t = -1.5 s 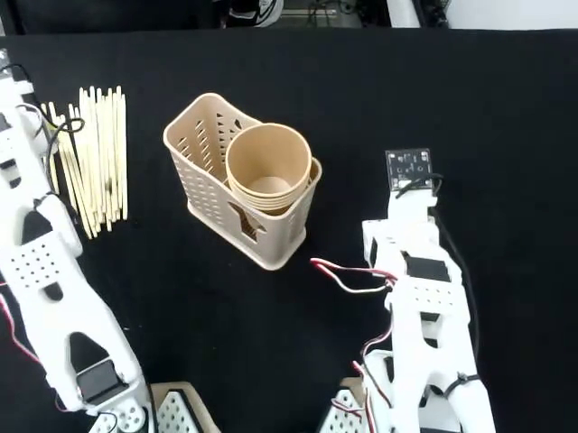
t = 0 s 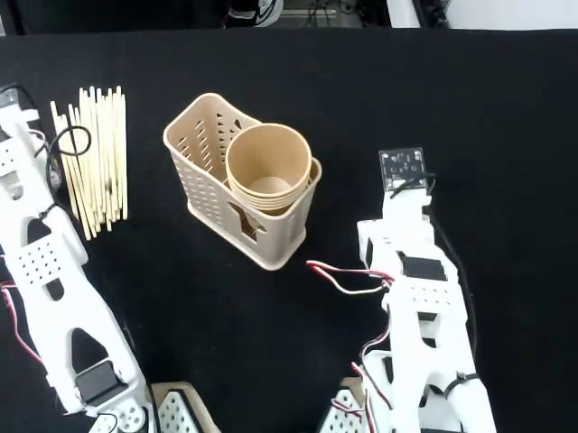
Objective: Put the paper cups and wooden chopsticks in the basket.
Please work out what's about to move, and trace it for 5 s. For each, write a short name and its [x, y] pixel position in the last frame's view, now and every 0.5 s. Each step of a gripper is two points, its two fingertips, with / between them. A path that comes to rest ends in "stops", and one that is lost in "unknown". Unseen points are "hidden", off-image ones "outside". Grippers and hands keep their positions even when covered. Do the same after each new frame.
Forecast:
wooden chopstick: [49, 168] hidden hidden hidden [122, 97] [121, 97] [120, 96] [164, 80] [188, 85] [196, 102] [203, 121]
wooden chopstick: [52, 168] hidden hidden hidden [123, 104] [122, 105] [121, 106] [165, 89] [190, 92] [203, 109] [218, 128]
left gripper: [41, 162]/[50, 160] [26, 150]/[35, 147] [12, 138]/[20, 135] [42, 91]/[51, 88] [104, 78]/[115, 76] [117, 92]/[129, 89] [117, 110]/[131, 106] [157, 74]/[169, 75] [179, 74]/[195, 74] [148, 95]/[169, 92] [90, 118]/[115, 111]

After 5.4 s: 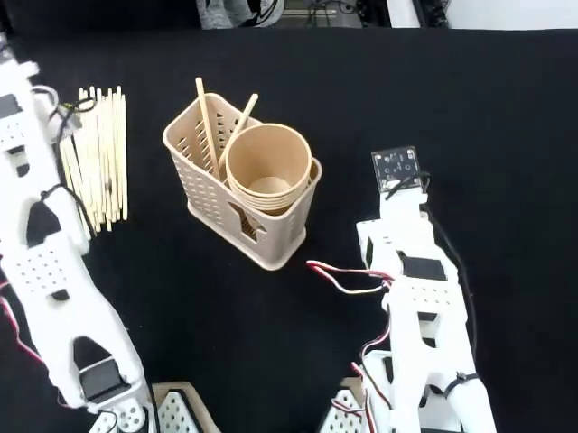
wooden chopstick: [65, 162] [67, 162] [63, 161] hidden hidden hidden hidden [91, 131] [130, 84] [172, 50] [197, 74]
wooden chopstick: [81, 165] [79, 165] [67, 162] hidden hidden hidden hidden [87, 117] [128, 75] [172, 43] [197, 67]
wooden chopstick: [73, 178] [73, 179] hidden hidden hidden [65, 197] [65, 197] [65, 197] hidden [65, 197] [65, 197]
wooden chopstick: [79, 176] [78, 177] hidden hidden hidden [69, 189] [69, 189] [69, 189] hidden [69, 189] [69, 189]
left gripper: [43, 137]/[72, 126] [47, 156]/[67, 149] [51, 152]/[60, 149] [34, 138]/[43, 134] [17, 123]/[26, 119] [16, 106]/[25, 102] [37, 87]/[50, 83] [60, 68]/[75, 64] outside outside [176, 8]/[191, 8]

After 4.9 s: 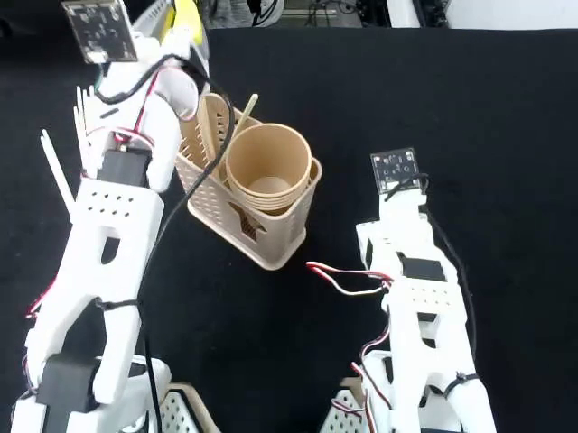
wooden chopstick: [194, 68] [210, 99] [206, 137] stops
wooden chopstick: [194, 61] [209, 90] [209, 126] stops
wooden chopstick: [65, 197] [65, 197] [65, 197] [65, 197] [65, 197] [65, 197] [64, 199] [63, 201] [62, 203] [60, 208] [59, 214]
wooden chopstick: [69, 189] [69, 189] [69, 189] [69, 189] [69, 189] [67, 191] [66, 195] [65, 198] [63, 200] [62, 204] [62, 211]
left gripper: [172, 0]/[183, 0] [192, 41]/[219, 40] [98, 64]/[145, 56] [7, 105]/[47, 93] [15, 161]/[46, 146] [36, 168]/[57, 157] [39, 163]/[49, 158] [38, 164]/[47, 160] [38, 169]/[48, 165] [34, 174]/[44, 169] [28, 178]/[37, 173]

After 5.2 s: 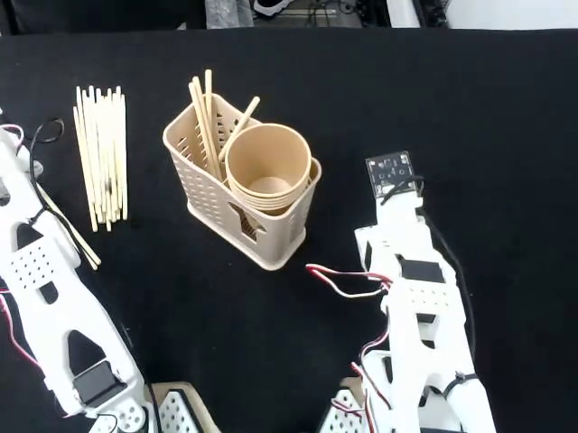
wooden chopstick: [58, 216] [55, 218] [48, 216] [34, 140] [64, 89] [150, 72] [192, 63] [188, 73] [177, 85] [163, 99] [169, 112]
left gripper: [24, 180]/[33, 175] [18, 186]/[26, 181] [9, 180]/[16, 176] outside outside [130, 5]/[143, 5] [180, 16]/[192, 15] [172, 22]/[184, 21] [158, 35]/[169, 32] [139, 55]/[151, 52] [142, 71]/[155, 67]

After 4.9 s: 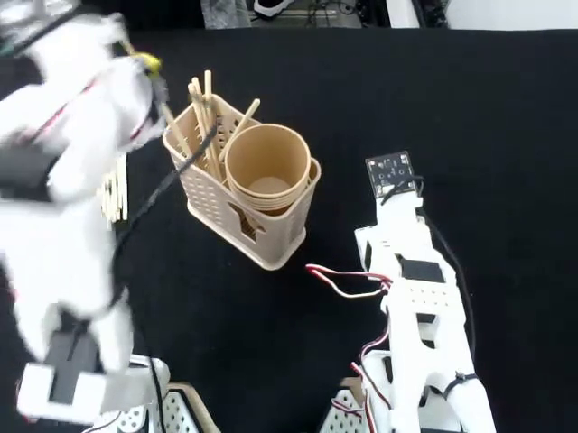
wooden chopstick: [164, 106] [185, 133] [215, 177] [218, 184] stops
wooden chopstick: hidden [61, 208] [61, 208] [61, 208] [61, 208] [60, 211] [48, 208] [28, 199] [58, 205] [75, 183] [107, 101]
left gripper: [136, 63]/[149, 60] [165, 101]/[178, 97] [163, 137]/[216, 135] [17, 156]/[65, 145] [7, 174]/[42, 157] [16, 185]/[34, 174] [11, 168]/[18, 163] outside [64, 136]/[77, 135] [41, 144]/[60, 140] [66, 62]/[83, 57]

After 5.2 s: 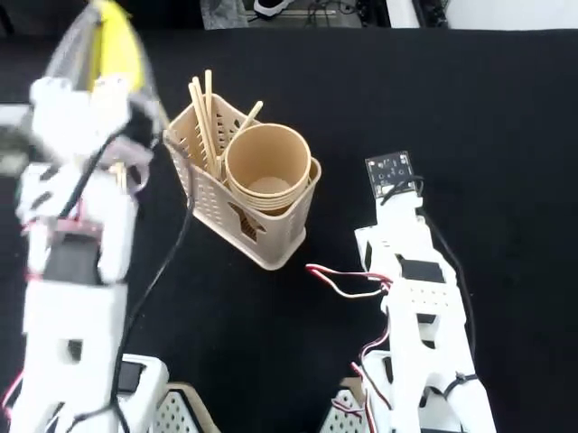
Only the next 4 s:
wooden chopstick: [132, 59] [175, 104] [201, 134] stops
wooden chopstick: hidden hidden hidden [88, 153] [84, 152] [70, 154] [52, 159] [30, 147] [8, 140]
wooden chopstick: hidden hidden [94, 157] [94, 157] [90, 157] [85, 168] [80, 187] [79, 183] [56, 175]
wooden chopstick: hidden hidden [98, 151] [98, 151] [94, 151] [87, 161] [79, 176] [81, 171] [65, 158]
wooden chopstick: hidden hidden hidden [85, 169] [84, 169] [79, 171] [72, 172] stops
left gripper: [93, 3]/[106, 0] [135, 43]/[163, 38] [131, 69]/[172, 61] [77, 110]/[114, 102] [69, 146]/[92, 139] [66, 151]/[82, 146] [53, 150]/[64, 146] [29, 131]/[38, 127] outside

